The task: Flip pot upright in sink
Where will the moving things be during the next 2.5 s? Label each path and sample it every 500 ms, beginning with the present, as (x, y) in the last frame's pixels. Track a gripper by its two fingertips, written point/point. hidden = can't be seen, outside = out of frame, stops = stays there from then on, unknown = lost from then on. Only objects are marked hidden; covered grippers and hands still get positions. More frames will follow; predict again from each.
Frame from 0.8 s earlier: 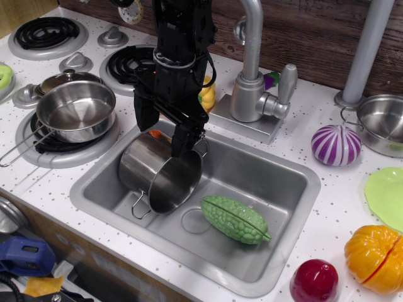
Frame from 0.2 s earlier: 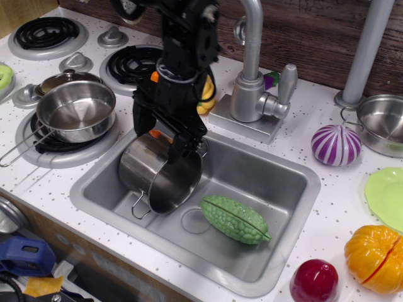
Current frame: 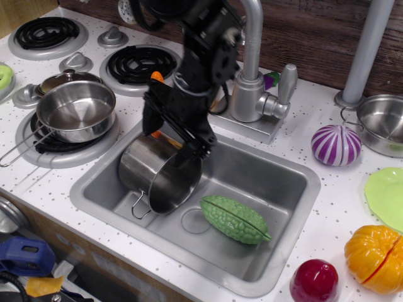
two-handled steel pot: (161, 172) (160, 173) (159, 172) (158, 174) (156, 180) (154, 184)
steel saucepan with long wire handle: (74, 113) (74, 113) (74, 113) (75, 117) (75, 123) (76, 128)
black robot gripper: (147, 135)/(177, 167) (139, 138)/(165, 172) (139, 139)/(161, 170) (140, 144)/(156, 165) (133, 154)/(143, 165) (127, 161)/(133, 165)

